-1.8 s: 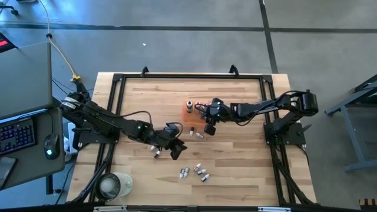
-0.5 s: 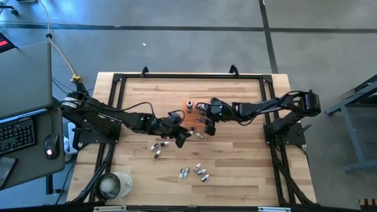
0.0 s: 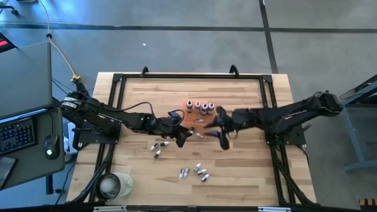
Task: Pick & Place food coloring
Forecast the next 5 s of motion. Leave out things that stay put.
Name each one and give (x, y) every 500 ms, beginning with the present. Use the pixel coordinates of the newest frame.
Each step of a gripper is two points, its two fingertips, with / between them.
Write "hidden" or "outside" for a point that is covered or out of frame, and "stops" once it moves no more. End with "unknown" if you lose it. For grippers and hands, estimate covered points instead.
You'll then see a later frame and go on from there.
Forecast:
robot's left gripper: (189, 130)/(192, 134) (188, 126)/(191, 131) (183, 138)/(184, 144) (182, 137)/(184, 143) (165, 142)/(167, 148) (163, 142)/(165, 148) (164, 144)/(165, 147) (169, 143)/(169, 145) (192, 120)/(193, 122) (193, 110)/(194, 113) (193, 114)/(194, 118)
robot's right gripper: (204, 134)/(204, 128) (208, 146)/(208, 140) (212, 141)/(213, 135) (213, 140)/(214, 134) (212, 138)/(214, 133) (212, 138)/(214, 133) (212, 138)/(214, 133) (212, 138)/(214, 132) (224, 131)/(226, 126) (230, 124)/(233, 119) (229, 124)/(232, 120)

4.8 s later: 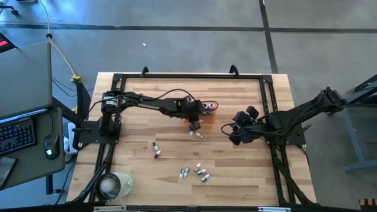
robot's left gripper: (196, 112)/(197, 116) (179, 113)/(180, 118) (158, 130)/(159, 135) (154, 143)/(153, 148) (158, 145)/(156, 149) (158, 142)/(156, 146) (159, 137)/(158, 141) (161, 136)/(160, 140) (162, 137)/(162, 140) (185, 127)/(185, 130) (193, 112)/(194, 115)
robot's right gripper: (230, 124)/(233, 119) (229, 124)/(232, 119) (222, 130)/(224, 125) (217, 132)/(218, 127) stops

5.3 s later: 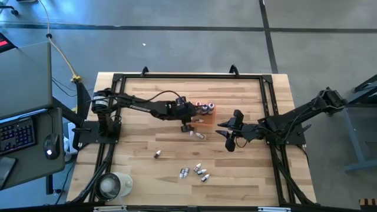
small food coloring bottle: (199, 121) (199, 121) (199, 121) (199, 121) (198, 121) (193, 117) stops
robot's left gripper: (191, 113)/(192, 115) (192, 113)/(193, 116) (197, 111)/(197, 113) (197, 114)/(198, 117) (198, 114)/(199, 119) (186, 113)/(187, 118) (171, 115)/(173, 120) stops
robot's right gripper: (216, 131)/(218, 125) (216, 131)/(218, 125) (216, 131)/(218, 125) (216, 131)/(218, 125) (216, 131)/(218, 125) (211, 135)/(213, 130) (200, 137)/(201, 132) (199, 138)/(201, 133) (199, 139)/(201, 137) (198, 133)/(199, 130) (203, 119)/(204, 117)

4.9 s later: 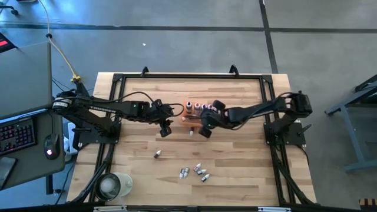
small food coloring bottle: (197, 167) (197, 167) (197, 167) (197, 167) (197, 167) (197, 167) (197, 160) (197, 148) hidden (206, 122) (206, 122)
robot's left gripper: (172, 116)/(173, 121) (171, 116)/(173, 121) (171, 119)/(173, 123) (161, 142)/(163, 146) stops
robot's right gripper: (203, 118)/(204, 115) (201, 120)/(203, 116) (196, 129)/(197, 124) (199, 153)/(198, 148) (200, 167)/(198, 162) (197, 172)/(195, 167) (195, 169)/(194, 165) (196, 127)/(196, 123) (202, 121)/(203, 118) (199, 145)/(198, 139) (206, 184)/(203, 178)

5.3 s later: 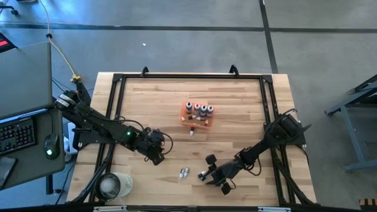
small food coloring bottle: (202, 174) (200, 172) (198, 170) (198, 170) (197, 170) (197, 170) (196, 169) (195, 168) (194, 164) (194, 146) (195, 128)
small food coloring bottle: (205, 178) (206, 176) (203, 165) (201, 138) (198, 122) (195, 122) stops
robot's right gripper: (205, 184)/(203, 178) (204, 178)/(202, 174) (202, 171)/(200, 167) (199, 120)/(200, 117) (198, 120)/(199, 116) (195, 143)/(195, 137) (198, 173)/(195, 167) (195, 173)/(192, 168) (190, 166)/(188, 164) (198, 116)/(199, 113) (197, 117)/(199, 113)

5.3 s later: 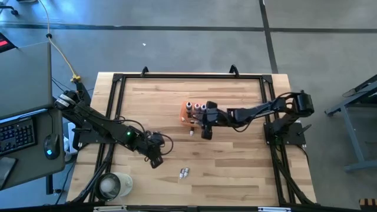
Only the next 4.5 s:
robot's left gripper: (161, 150)/(163, 154) (157, 154)/(159, 158) (155, 151)/(158, 155) (157, 150)/(159, 154) (156, 151)/(158, 155) (161, 151)/(162, 152) (187, 123)/(188, 125) (189, 112)/(190, 115) (187, 111)/(190, 117) (168, 99)/(172, 106)
robot's right gripper: (196, 123)/(197, 118) (196, 130)/(197, 124) (197, 135)/(197, 129) (197, 135)/(197, 129) (197, 135)/(197, 129) (197, 135)/(197, 129) (197, 135)/(197, 129) (197, 135)/(196, 128) (196, 132)/(196, 126) (195, 138)/(194, 132)

